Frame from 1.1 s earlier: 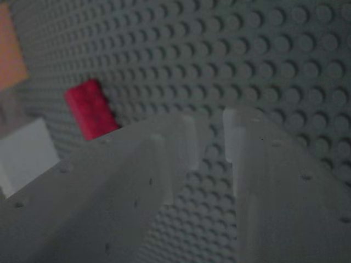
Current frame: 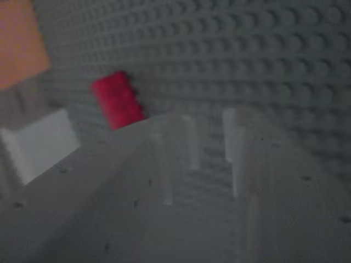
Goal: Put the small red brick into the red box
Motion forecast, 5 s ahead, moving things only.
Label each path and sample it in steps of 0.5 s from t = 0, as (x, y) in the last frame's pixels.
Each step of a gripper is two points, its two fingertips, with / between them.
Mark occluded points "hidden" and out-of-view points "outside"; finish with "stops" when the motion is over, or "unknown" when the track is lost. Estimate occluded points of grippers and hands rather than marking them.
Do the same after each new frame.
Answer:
small red brick: (117, 102) (117, 74) (135, 79) (159, 92) (179, 99) (191, 103) (191, 103) (191, 104) hidden hidden hidden
gripper: (204, 126)/(226, 125) (98, 128)/(226, 125) (76, 128)/(226, 125) (76, 127)/(226, 125) (129, 125)/(226, 125) (169, 124)/(226, 125) (169, 124)/(226, 125) (169, 124)/(226, 125) (146, 124)/(226, 125) (117, 124)/(226, 125) (157, 125)/(226, 125)

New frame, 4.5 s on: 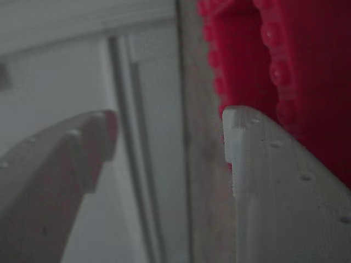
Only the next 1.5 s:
gripper: (117, 124)/(226, 125) (157, 125)/(226, 125) (198, 126)/(226, 125) (206, 126)/(226, 125)

